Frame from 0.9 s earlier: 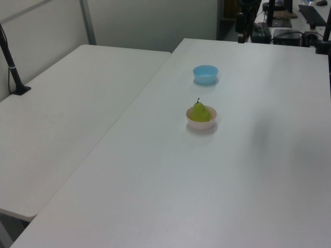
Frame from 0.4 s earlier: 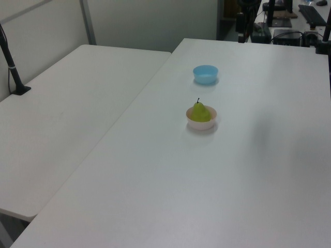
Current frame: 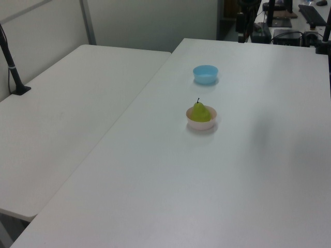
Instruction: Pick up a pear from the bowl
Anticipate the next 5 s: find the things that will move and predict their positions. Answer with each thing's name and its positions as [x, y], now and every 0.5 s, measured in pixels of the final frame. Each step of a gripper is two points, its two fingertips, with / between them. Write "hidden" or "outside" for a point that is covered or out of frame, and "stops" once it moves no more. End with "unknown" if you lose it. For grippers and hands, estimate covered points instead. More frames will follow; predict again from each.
green pear: [201, 114] [201, 114] [201, 114] [201, 114] [201, 114] [201, 114] [201, 114] [200, 114] [200, 107] [205, 87] [213, 76]
gripper: [249, 33]/[241, 43] [238, 43]/[231, 53] [222, 66]/[217, 77] [212, 87]/[208, 99] [207, 101]/[203, 114] [204, 106]/[201, 118] [203, 110]/[200, 122] [203, 113]/[200, 123] [202, 106]/[200, 116] [207, 86]/[204, 95] [217, 73]/[214, 81]

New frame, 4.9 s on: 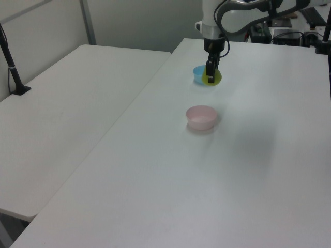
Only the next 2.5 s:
green pear: [212, 76] [217, 78] [219, 86] stops
gripper: [215, 75]/[211, 83] [221, 75]/[217, 83] [222, 84]/[219, 92] [223, 80]/[218, 91] [223, 64]/[218, 75] [224, 52]/[219, 64]

